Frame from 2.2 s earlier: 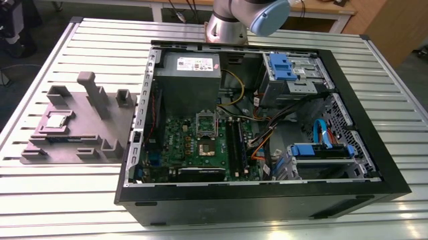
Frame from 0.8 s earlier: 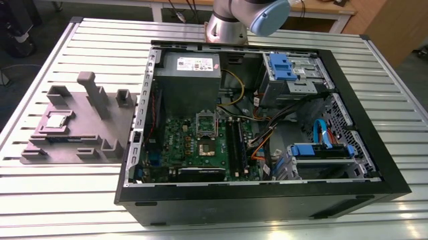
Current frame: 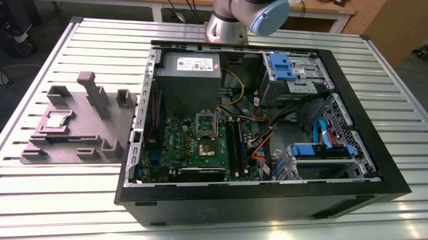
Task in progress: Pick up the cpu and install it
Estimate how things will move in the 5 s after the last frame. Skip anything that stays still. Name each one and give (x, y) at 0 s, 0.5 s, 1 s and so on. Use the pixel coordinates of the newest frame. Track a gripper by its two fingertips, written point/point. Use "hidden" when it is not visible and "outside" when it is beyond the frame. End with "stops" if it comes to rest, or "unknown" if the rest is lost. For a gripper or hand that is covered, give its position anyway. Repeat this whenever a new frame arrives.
gripper: (31, 51)/outside (30, 51)/outside (31, 52)/outside (33, 53)/outside (33, 55)/outside (33, 56)/outside (33, 57)/outside (34, 58)/outside stops

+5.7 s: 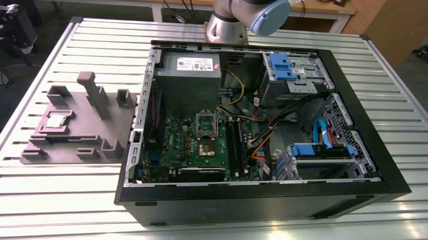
gripper: (35, 61)/outside (36, 62)/(0, 62) (36, 63)/(1, 63) (36, 64)/(1, 63) (36, 64)/(1, 64) (37, 65)/(2, 64) (37, 65)/(2, 65) (37, 66)/(2, 65) (37, 66)/(2, 66) (38, 67)/(3, 67) (39, 69)/(5, 69)

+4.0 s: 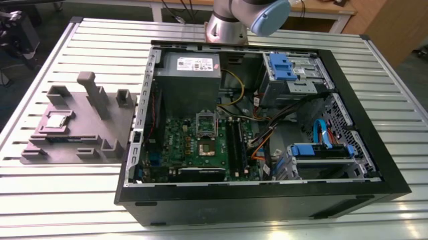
gripper: (37, 66)/(2, 66) (38, 67)/(3, 67) (39, 69)/(5, 69) (40, 70)/(5, 69) (41, 72)/(7, 71) (42, 73)/(8, 73) stops

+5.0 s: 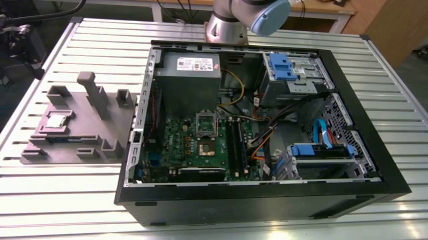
gripper: (44, 75)/(10, 75) (44, 76)/(11, 76) (45, 76)/(12, 76) (45, 77)/(13, 77) (46, 78)/(13, 78) (47, 79)/(14, 79) (47, 80)/(15, 80) (48, 81)/(16, 81) (48, 81)/(16, 81) (49, 82)/(17, 82) (51, 85)/(19, 85)

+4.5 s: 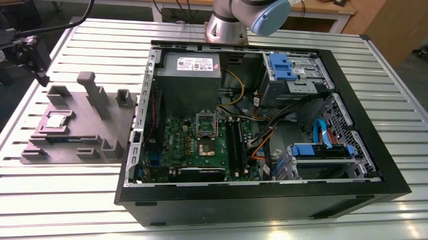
gripper: (49, 82)/(17, 82) (51, 85)/(19, 85) (53, 88)/(22, 88) (54, 92)/(24, 92) (56, 95)/(26, 95) (58, 98)/(28, 98) (60, 101)/(31, 101) (61, 101)/(31, 102) (61, 101)/(32, 102) (58, 103)/(36, 103) (60, 105)/(38, 105)

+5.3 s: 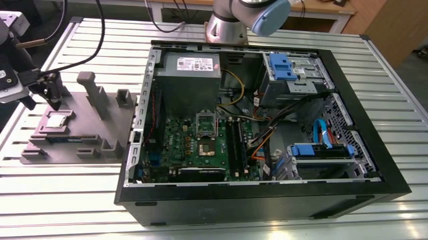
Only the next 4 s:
gripper: (61, 106)/(39, 106) (61, 107)/(40, 107) (61, 108)/(40, 107) (61, 108)/(40, 107) (62, 108)/(40, 108) (64, 110)/(40, 109) (66, 112)/(42, 112) stops

